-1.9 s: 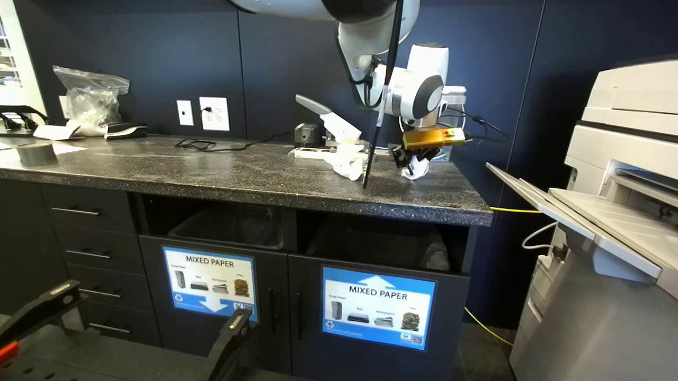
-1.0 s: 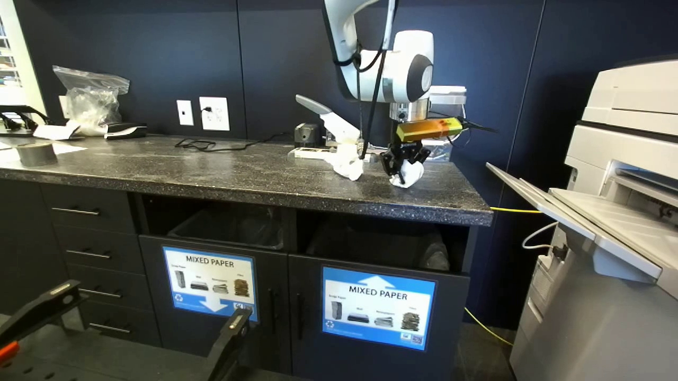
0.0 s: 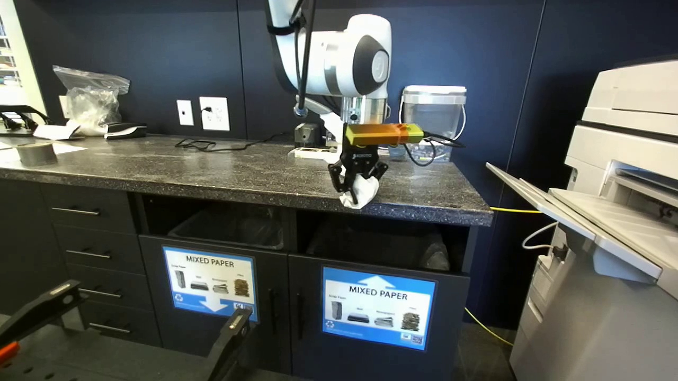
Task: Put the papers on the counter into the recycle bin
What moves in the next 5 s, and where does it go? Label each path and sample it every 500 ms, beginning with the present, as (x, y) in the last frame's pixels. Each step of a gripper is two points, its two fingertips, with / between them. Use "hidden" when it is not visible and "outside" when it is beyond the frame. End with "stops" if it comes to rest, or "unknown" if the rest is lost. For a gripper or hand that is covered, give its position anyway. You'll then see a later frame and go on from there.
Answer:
crumpled white paper: (359, 190) (333, 214) (307, 237) hidden hidden hidden hidden hidden hidden hidden hidden
gripper: (359, 204)/(356, 204) (322, 240)/(317, 241) (304, 247)/(299, 247) (306, 266)/(302, 266) (330, 267)/(326, 266) (343, 256)/(339, 255) (357, 247)/(352, 246) (359, 251)/(355, 249) (367, 244)/(363, 243) (368, 243)/(357, 237) (376, 246)/(349, 235)

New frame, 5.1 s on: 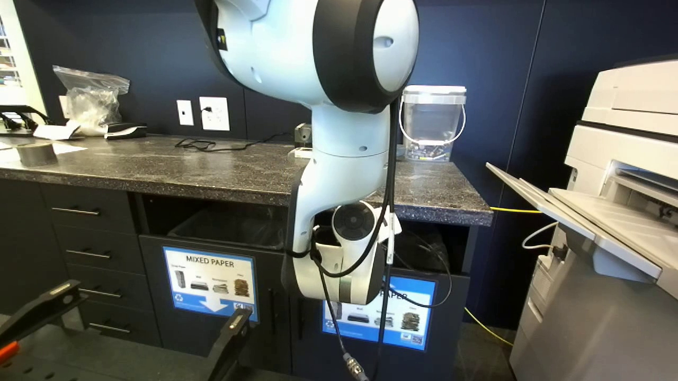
gripper: (377, 248)/(349, 236) (381, 252)/(350, 244) (373, 248)/(341, 247) (370, 242)/(334, 248) (380, 196)/(344, 209) (372, 139)/(340, 153) (352, 129)/(325, 141) (348, 145)/(325, 157) (351, 146)/(330, 159) (358, 144)/(338, 157) (363, 138)/(344, 151)

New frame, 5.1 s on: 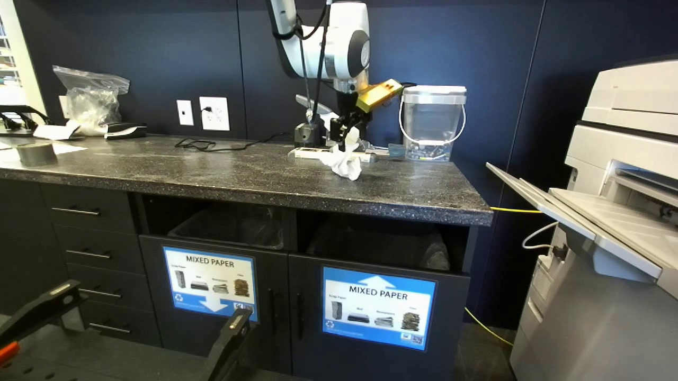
crumpled white paper: (344, 159) (346, 160) (345, 160) (344, 160) (344, 160) (352, 167) (363, 177) (368, 194) (360, 222) (348, 247) (345, 254)
gripper: (363, 137)/(344, 151) (360, 147)/(341, 159) (359, 157)/(340, 169) (355, 166)/(344, 173) (351, 171)/(350, 172) (359, 176)/(357, 177) (374, 187)/(372, 188) (379, 200)/(376, 201) (366, 237)/(362, 237) (349, 263)/(344, 263) (345, 261)/(341, 260)

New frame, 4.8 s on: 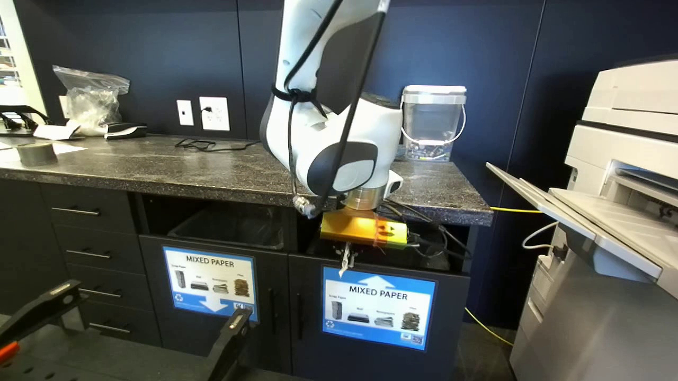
gripper: (348, 260)/(343, 260) (340, 267)/(336, 266) (349, 249)/(345, 248) (350, 243)/(346, 242) (347, 245)/(343, 243) (345, 244)/(341, 242) (357, 247)/(336, 241) (366, 251)/(335, 247) (377, 250)/(343, 252) (369, 241)/(332, 251) (329, 219)/(286, 231)

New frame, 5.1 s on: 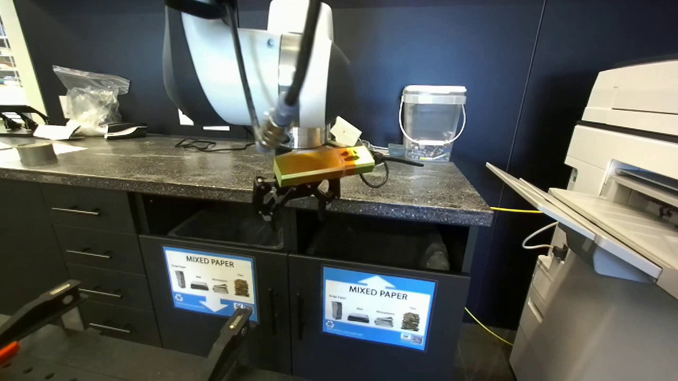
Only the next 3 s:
gripper: (319, 217)/(275, 227) (308, 189)/(261, 194) (328, 148)/(282, 153) (379, 91)/(328, 103) outside outside outside

